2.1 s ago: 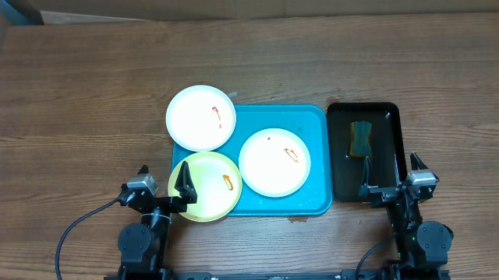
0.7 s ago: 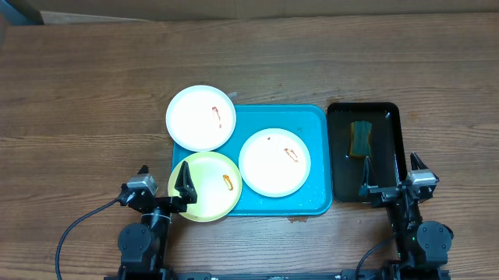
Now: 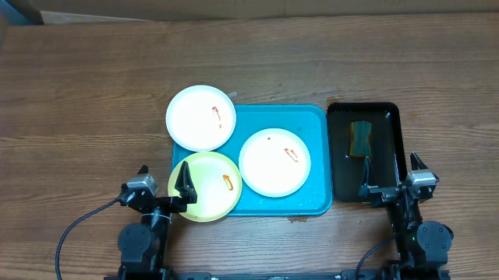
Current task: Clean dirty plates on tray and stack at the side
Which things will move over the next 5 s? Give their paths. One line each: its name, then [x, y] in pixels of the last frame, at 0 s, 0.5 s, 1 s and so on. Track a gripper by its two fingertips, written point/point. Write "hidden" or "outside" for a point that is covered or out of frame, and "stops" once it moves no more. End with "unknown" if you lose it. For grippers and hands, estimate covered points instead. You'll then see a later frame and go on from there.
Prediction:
robot's left gripper: [147, 167]/[184, 163] [147, 167]/[184, 163] [145, 166]/[184, 164] [147, 165]/[187, 165] [139, 164]/[183, 167] [149, 138]/[193, 140] [199, 136]/[214, 134] [235, 146]/[247, 147] [240, 151]/[249, 152] [246, 144]/[249, 144] [245, 146]/[249, 147]

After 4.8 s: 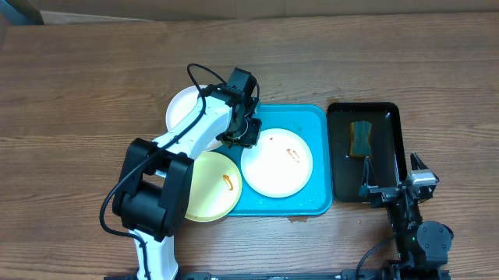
white plate: [277, 163] [283, 158] [283, 150] stops
robot's left gripper: [245, 143]/[252, 144] [249, 149]/[250, 149] [248, 134]/[252, 135] [238, 141]/[256, 144] [242, 152]/[254, 152] [244, 158]/[251, 157] [252, 150]/[252, 150] [244, 148]/[254, 147] stops
robot's right gripper: [366, 159]/[409, 154] [366, 159]/[409, 154] [366, 159]/[409, 154] [366, 159]/[409, 154] [366, 159]/[409, 154] [365, 158]/[407, 154] [388, 144]/[433, 149] [357, 133]/[386, 141] [348, 146]/[373, 154] [352, 145]/[369, 150] [353, 140]/[368, 144]

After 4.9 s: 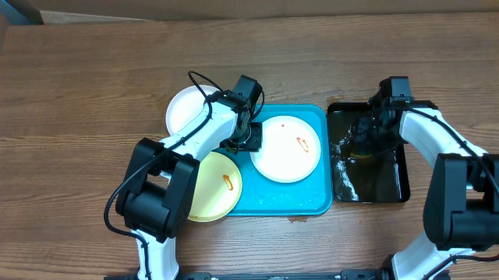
robot's right gripper: [358, 141]/[363, 142] [351, 134]/[369, 138] [349, 128]/[371, 133] [353, 124]/[367, 128] [355, 129]/[363, 131] [352, 138]/[370, 142] [353, 149]/[368, 154] [359, 145]/[368, 147] [363, 146]/[364, 146] [364, 146]/[364, 146] [374, 138]/[374, 138]

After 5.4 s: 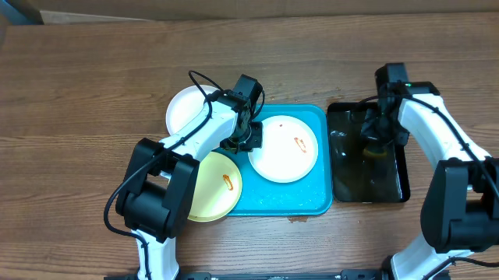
green and yellow sponge: [375, 140] [368, 130] [332, 128] [309, 132] [308, 138] [306, 143] [303, 147] [295, 139] [292, 124] stops
robot's right gripper: [378, 140]/[378, 140] [371, 138]/[371, 138] [333, 121]/[333, 121] [301, 128]/[301, 128] [308, 135]/[308, 135] [305, 141]/[305, 141] [302, 147]/[302, 147] [288, 150]/[288, 150] [294, 122]/[294, 122] [292, 126]/[292, 126] [290, 129]/[291, 128]

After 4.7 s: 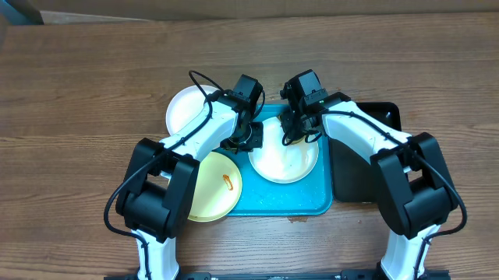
white plate: [283, 149] [282, 149] [282, 149] [283, 149] [283, 149] [283, 149] [285, 150] [288, 150] [285, 144] [301, 112] [340, 117]
green and yellow sponge: [292, 127] [291, 127] [290, 126] [282, 134] [289, 142] [356, 125] [360, 134] [364, 142] stops
robot's left gripper: [249, 147]/[249, 147] [249, 147]/[249, 147] [249, 147]/[249, 147] [249, 147]/[249, 147] [249, 147]/[249, 147] [248, 147]/[250, 147] [243, 148]/[254, 147] [253, 149]/[261, 149] [253, 144]/[253, 144] [259, 96]/[259, 96] [309, 104]/[309, 104]
robot's right gripper: [291, 128]/[291, 128] [289, 128]/[289, 128] [287, 128]/[287, 128] [278, 134]/[279, 134] [289, 143]/[289, 143] [355, 125]/[355, 125] [359, 141]/[367, 142] [366, 110]/[387, 115] [394, 99]/[423, 112] [399, 98]/[434, 115] [399, 98]/[434, 115]

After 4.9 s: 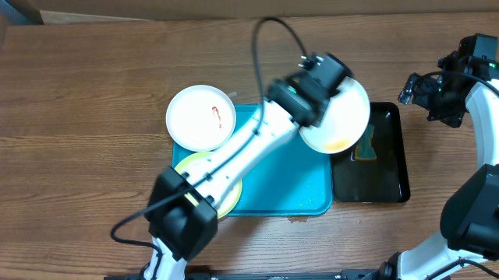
white plate: [334, 115] [366, 126] [347, 138] [259, 98] [140, 99] [125, 110] [132, 117] stops
robot's left gripper: [302, 102]/[302, 102] [342, 115]/[342, 115] [329, 117]/[329, 117] [228, 94]/[228, 94] [92, 113]/[92, 113] [99, 136]/[100, 134] [112, 136]/[125, 122] [173, 145]/[185, 139] [178, 175]/[195, 171] [167, 207]/[179, 202] [174, 210]/[177, 209]

